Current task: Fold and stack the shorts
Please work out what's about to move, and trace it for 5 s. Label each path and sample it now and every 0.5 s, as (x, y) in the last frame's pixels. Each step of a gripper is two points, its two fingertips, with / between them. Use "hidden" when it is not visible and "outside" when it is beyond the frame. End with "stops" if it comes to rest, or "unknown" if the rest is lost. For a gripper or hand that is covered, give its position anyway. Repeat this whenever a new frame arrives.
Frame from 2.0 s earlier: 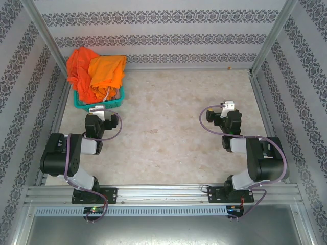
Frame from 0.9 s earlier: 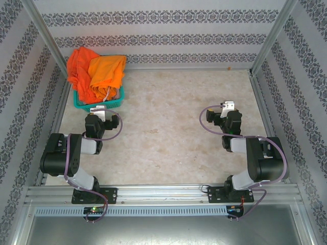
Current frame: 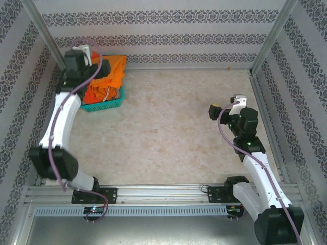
orange shorts: (106, 76) (106, 76) (112, 72) (139, 69) (180, 76) (178, 97) (176, 108) (176, 108) (162, 107) (157, 109) (158, 109)
robot's left gripper: (85, 67)/(104, 64) (105, 80)/(114, 80) (112, 60)/(112, 60) (150, 12)/(150, 12) (179, 12)/(179, 12) (139, 51)/(152, 49) (155, 108)/(169, 113) (161, 126)/(168, 127) (142, 84)/(142, 84) (136, 90)/(149, 91) (134, 128)/(147, 129)
robot's right gripper: (214, 104)/(232, 104) (212, 107)/(230, 108) (213, 106)/(231, 107) (218, 99)/(236, 100) (221, 94)/(240, 95) (209, 102)/(226, 105) (204, 109)/(220, 113) (203, 110)/(218, 113) (204, 111)/(220, 114) (194, 105)/(210, 109) (194, 97)/(199, 99)

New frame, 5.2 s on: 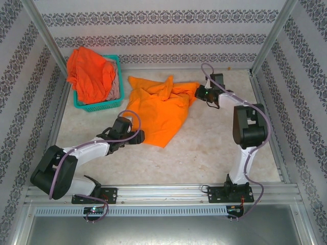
orange shorts: (158, 109) (173, 109) (188, 109) (194, 109) (193, 107) (190, 107) (188, 108) (188, 108) (183, 93) (178, 80) (175, 85)
robot's left gripper: (130, 135)/(142, 135) (128, 132)/(140, 130) (130, 126)/(142, 123) (134, 129)/(143, 126) (138, 124)/(138, 124) (133, 107)/(133, 107) (134, 114)/(134, 114) (134, 115)/(134, 115) (117, 75)/(117, 75) (118, 27)/(118, 27) (92, 26)/(92, 26)
robot's right gripper: (197, 93)/(197, 93) (221, 66)/(221, 66) (219, 90)/(233, 94) (210, 99)/(224, 103) (208, 109)/(223, 112) (213, 121)/(224, 127) (210, 123)/(215, 127) (211, 125)/(211, 125) (225, 83)/(225, 83) (209, 30)/(209, 30) (234, 21)/(234, 21)

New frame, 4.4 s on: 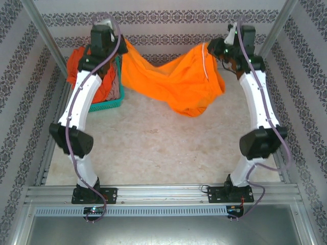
orange shorts: (179, 79) (176, 84) (174, 95) (175, 117) (175, 116) (176, 112) (175, 110) (175, 110) (175, 109) (172, 106) (160, 108)
robot's left gripper: (120, 40)/(120, 40) (92, 10)/(92, 10) (126, 117)/(126, 117) (114, 125)/(114, 125) (115, 125)/(115, 125) (112, 128)/(112, 128) (116, 131)/(116, 131) (116, 129)/(116, 129) (116, 128)/(116, 128) (110, 108)/(110, 108) (113, 78)/(113, 78)
robot's right gripper: (210, 45)/(210, 45) (240, 6)/(240, 6) (213, 112)/(214, 112) (204, 133)/(213, 137) (208, 116)/(218, 123) (211, 100)/(220, 106) (194, 100)/(207, 96) (198, 146)/(203, 136) (205, 146)/(208, 138) (204, 136)/(204, 136) (203, 140)/(204, 139)

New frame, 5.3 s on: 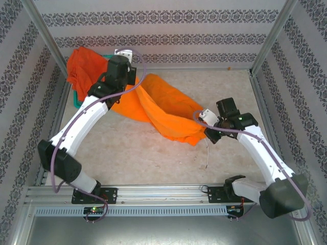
orange shorts: (158, 110) (165, 108) (168, 107) (169, 107) (185, 108) (190, 109) (182, 111) (175, 113) (171, 114) (169, 114) (167, 114)
robot's left gripper: (126, 67)/(126, 67) (141, 57)/(141, 57) (130, 59)/(147, 59) (131, 67)/(148, 66) (139, 83)/(155, 81) (153, 102)/(167, 99) (142, 117)/(156, 115) (130, 127)/(145, 124) (172, 95)/(180, 95) (194, 117)/(195, 117) (192, 118)/(193, 118)
robot's right gripper: (207, 133)/(207, 133) (212, 121)/(212, 120) (212, 102)/(225, 104) (175, 117)/(189, 121) (199, 119)/(214, 124) (205, 105)/(218, 113) (201, 104)/(214, 111) (196, 95)/(208, 102) (214, 102)/(226, 110) (210, 113)/(218, 120) (209, 117)/(211, 119)

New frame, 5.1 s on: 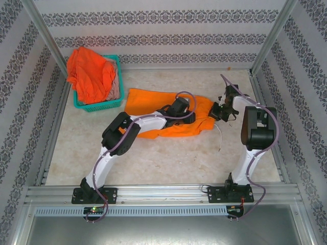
orange shorts: (167, 114) (190, 117) (200, 118) (199, 118) (196, 119) (194, 119) (192, 119) (190, 118) (203, 118) (235, 123) (245, 125)
robot's left gripper: (188, 116)/(193, 116) (164, 102)/(178, 103) (153, 115)/(168, 116) (146, 119)/(161, 118) (144, 114)/(159, 111) (140, 110)/(154, 107) (131, 111)/(146, 107) (126, 115)/(141, 110) (124, 115)/(139, 111) (120, 114)/(136, 110) (90, 96)/(106, 87)
robot's right gripper: (210, 117)/(210, 117) (233, 114)/(234, 114) (235, 92)/(236, 92) (183, 105)/(189, 103) (177, 90)/(190, 99) (163, 110)/(177, 117) (166, 108)/(181, 113) (165, 117)/(177, 116) (182, 119)/(187, 118) (217, 122)/(221, 122) (211, 110)/(227, 111)

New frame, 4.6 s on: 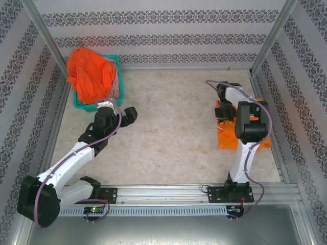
red shorts: (89, 75) (89, 75) (89, 75) (91, 75) (95, 71) (117, 87) (140, 119) (143, 120) (146, 120) (150, 119) (152, 118)
robot's left gripper: (118, 114)/(133, 110) (84, 91)/(99, 81) (76, 86)/(88, 78) (86, 87)/(86, 87) (84, 51)/(84, 51) (143, 35)/(146, 35) (154, 64)/(173, 67) (116, 107)/(132, 104) (94, 118)/(108, 109) (90, 126)/(100, 116) (98, 148)/(108, 138)
robot's right gripper: (223, 124)/(228, 123) (206, 103)/(223, 104) (199, 102)/(216, 104) (199, 102)/(216, 103) (201, 99)/(218, 100) (206, 93)/(222, 95) (198, 103)/(213, 106) (157, 145)/(169, 135) (153, 161)/(158, 150) (181, 137)/(181, 137) (187, 133)/(187, 133)

